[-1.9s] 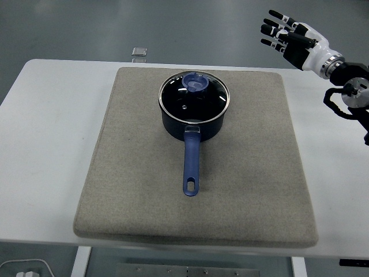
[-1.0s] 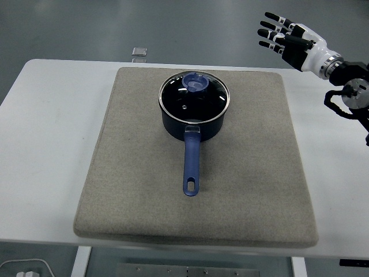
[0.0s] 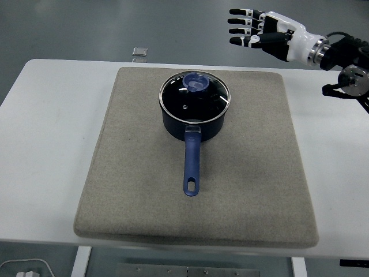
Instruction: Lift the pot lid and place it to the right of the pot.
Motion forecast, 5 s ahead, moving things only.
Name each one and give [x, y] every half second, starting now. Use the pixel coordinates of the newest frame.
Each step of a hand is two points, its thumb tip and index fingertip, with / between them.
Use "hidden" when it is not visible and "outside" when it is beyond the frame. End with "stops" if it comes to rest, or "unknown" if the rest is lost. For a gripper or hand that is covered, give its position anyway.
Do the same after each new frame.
white and black robot hand: [231, 40]/[230, 12] [213, 59]/[200, 21] [200, 78]/[174, 40] [213, 86]/[173, 59] [212, 92]/[172, 67] [205, 100]/[166, 77] [212, 95]/[174, 73] [216, 92]/[176, 72] [215, 93]/[176, 73] [213, 93]/[178, 75] [210, 93]/[180, 78]

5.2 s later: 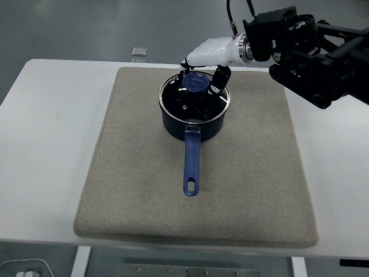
glass lid with blue knob: [194, 97] [194, 97] [195, 98] [195, 97] [199, 92] [224, 75] [259, 76] [271, 89] [270, 106] [268, 110] [268, 111]
white and black robot hand: [210, 93]/[180, 78] [209, 93]/[180, 78] [209, 93]/[181, 77] [209, 92]/[182, 76] [213, 87]/[187, 72] [236, 71]/[213, 58] [271, 72]/[250, 59] [281, 86]/[263, 73] [279, 104]/[263, 90] [283, 109]/[260, 84] [269, 91]/[250, 56]

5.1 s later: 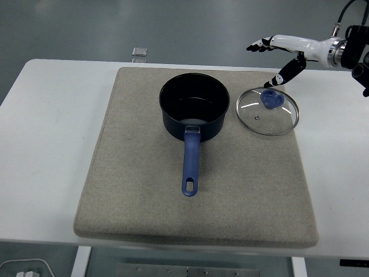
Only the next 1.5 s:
white and black robot hand: [265, 86]/[247, 49] [257, 64]/[252, 28] [253, 42]/[260, 12] [262, 25]/[270, 8]

